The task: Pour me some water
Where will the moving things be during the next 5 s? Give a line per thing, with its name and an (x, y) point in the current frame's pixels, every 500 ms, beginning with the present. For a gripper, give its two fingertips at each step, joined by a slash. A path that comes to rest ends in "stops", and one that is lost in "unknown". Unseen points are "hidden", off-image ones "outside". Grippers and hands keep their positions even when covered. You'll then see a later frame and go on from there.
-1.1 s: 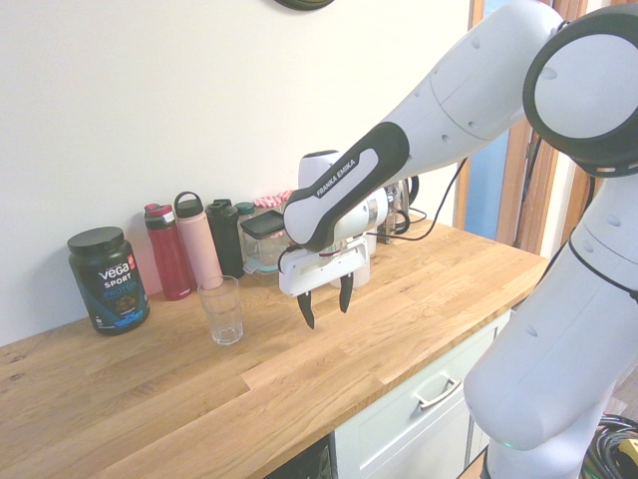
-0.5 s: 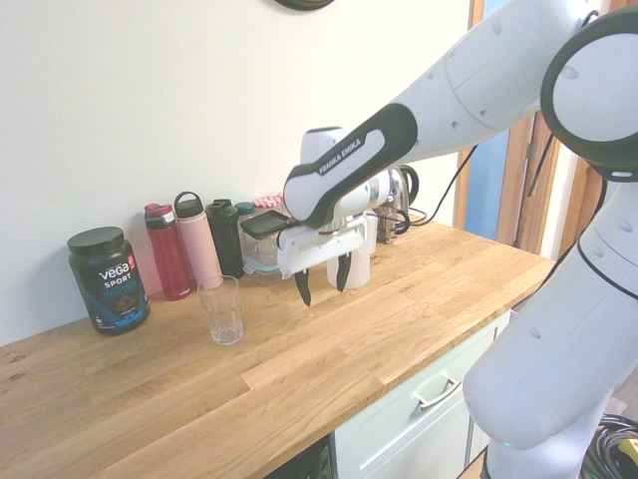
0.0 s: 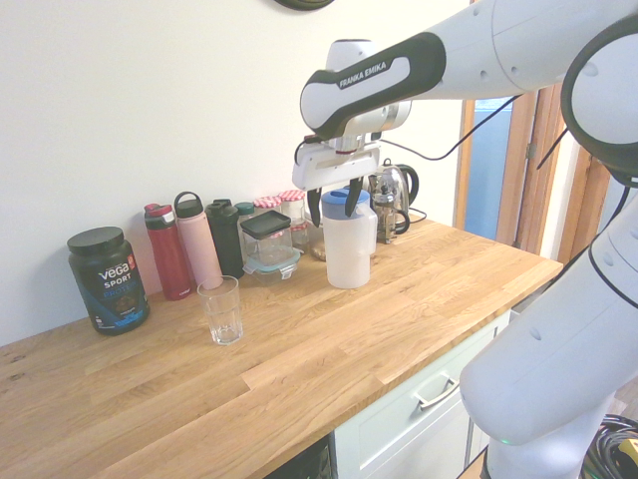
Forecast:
translucent pitcher with blue lid: (348, 238) (348, 238) (348, 238) (348, 238) (348, 238) (348, 239) (348, 237) (344, 229) (328, 230) (306, 244) (288, 260)
robot gripper: (318, 227)/(348, 217) (351, 212)/(381, 202) (353, 220)/(381, 210) (353, 230)/(380, 220) (357, 229)/(377, 221) (361, 228)/(374, 222) (362, 224)/(373, 218) (358, 211)/(369, 205) (344, 208)/(353, 203) (323, 217)/(329, 210) (302, 229)/(307, 222)

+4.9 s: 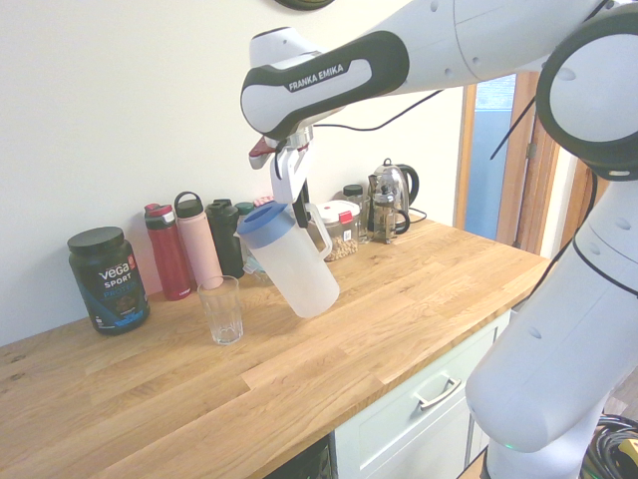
translucent pitcher with blue lid: (289, 258) (281, 271) (277, 269) (278, 266) (278, 263) (275, 259) (278, 240) (309, 219) (327, 216) (330, 217) (334, 229)
robot gripper: (304, 228)/(309, 221) (289, 239)/(293, 231) (280, 239)/(285, 231) (278, 237)/(283, 229) (276, 235)/(282, 227) (276, 230)/(282, 222) (290, 207)/(296, 200) (327, 194)/(335, 188) (344, 200)/(354, 194) (347, 208)/(358, 203) (350, 219)/(361, 214)

